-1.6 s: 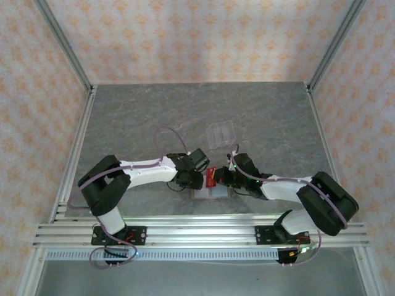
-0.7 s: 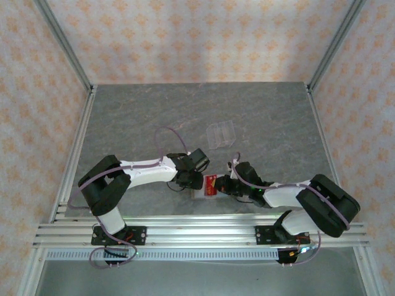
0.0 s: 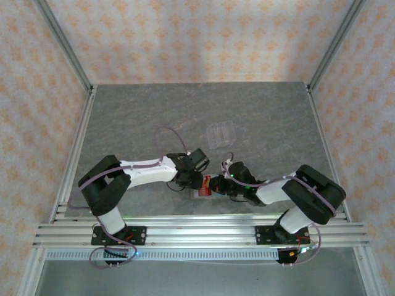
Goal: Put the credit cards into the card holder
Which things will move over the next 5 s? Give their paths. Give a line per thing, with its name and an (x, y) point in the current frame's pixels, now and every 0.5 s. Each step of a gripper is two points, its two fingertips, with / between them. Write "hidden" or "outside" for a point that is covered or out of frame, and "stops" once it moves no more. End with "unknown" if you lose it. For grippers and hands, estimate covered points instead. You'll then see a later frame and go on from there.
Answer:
robot's right gripper: (208, 185)/(208, 185) (206, 184)/(209, 185) (210, 185)/(215, 186) (210, 185)/(212, 185) (209, 185)/(209, 185) (207, 184)/(211, 185) (213, 181)/(214, 181) (214, 185)/(214, 185) (210, 184)/(211, 184) (220, 171)/(227, 171) (228, 179)/(237, 178)

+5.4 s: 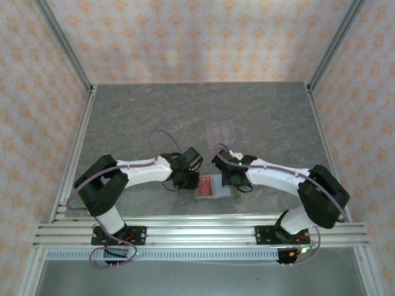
robot's left gripper: (193, 186)/(194, 186) (199, 186)/(201, 186) (199, 186)/(201, 186) (196, 186)/(199, 186) (181, 189)/(185, 188) (175, 186)/(180, 185) (181, 175)/(187, 175) (193, 177)/(198, 177) (197, 183)/(202, 184) (195, 175)/(200, 175) (200, 176)/(205, 176)
robot's right gripper: (233, 179)/(233, 179) (219, 173)/(219, 173) (204, 173)/(204, 173) (199, 173)/(203, 175) (192, 166)/(198, 168) (226, 169)/(226, 169) (212, 181)/(215, 181) stops

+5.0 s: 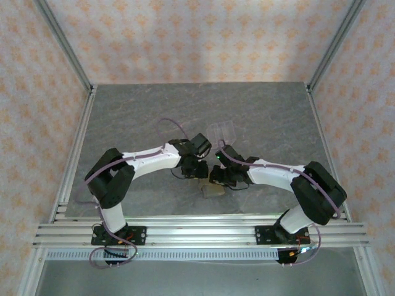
beige card holder: (213, 184) (217, 184) (219, 183) (219, 183) (218, 184) (223, 179) (229, 172) (233, 168) (228, 174) (223, 178) (223, 178)
robot's left gripper: (200, 176)/(205, 176) (197, 184)/(202, 185) (196, 183)/(201, 184) (206, 173)/(212, 174) (203, 178)/(210, 180) (203, 180)/(209, 181) (203, 180)/(209, 181) (183, 179)/(195, 179) (169, 176)/(181, 176) (168, 174)/(179, 173) (204, 173)/(213, 175)
robot's right gripper: (212, 180)/(215, 181) (215, 178)/(220, 179) (227, 172)/(232, 173) (223, 181)/(230, 182) (221, 181)/(231, 182) (221, 180)/(230, 182) (220, 182)/(220, 182) (245, 160)/(245, 160) (230, 172)/(233, 171) (219, 165)/(228, 164) (233, 172)/(239, 172)

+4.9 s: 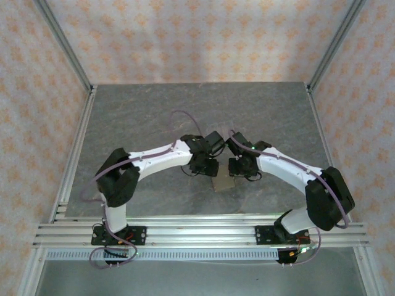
robot's left gripper: (203, 171)/(212, 172) (204, 177)/(213, 180) (203, 178)/(212, 180) (202, 180)/(211, 182) (203, 181)/(211, 183) (203, 181)/(211, 183) (203, 181)/(211, 183) (203, 181)/(211, 183) (203, 181)/(211, 183) (201, 176)/(210, 178) (180, 150)/(192, 150)
robot's right gripper: (234, 172)/(240, 173) (232, 172)/(235, 172) (233, 173)/(234, 173) (232, 174)/(232, 174) (228, 175)/(228, 175) (225, 173)/(225, 173) (224, 174)/(224, 174) (224, 174)/(224, 174) (225, 174)/(225, 174) (223, 171)/(226, 172) (219, 163)/(226, 164)

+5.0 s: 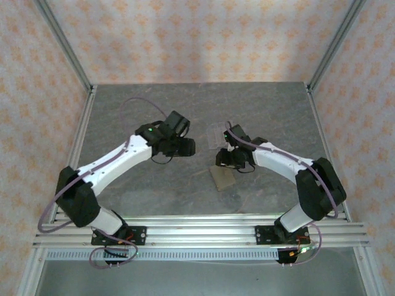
robot's left gripper: (179, 150)/(192, 150) (147, 137)/(171, 132) (120, 139)/(143, 128) (125, 138)/(149, 132) (114, 137)/(138, 130) (106, 141)/(129, 134) (113, 141)/(135, 137) stops
robot's right gripper: (219, 163)/(226, 164) (222, 141)/(243, 144) (247, 130)/(271, 135) (269, 131)/(291, 140) (276, 134)/(297, 146) (281, 136)/(303, 147) (275, 134)/(297, 141) (268, 140)/(289, 145) (272, 134)/(292, 141) stops

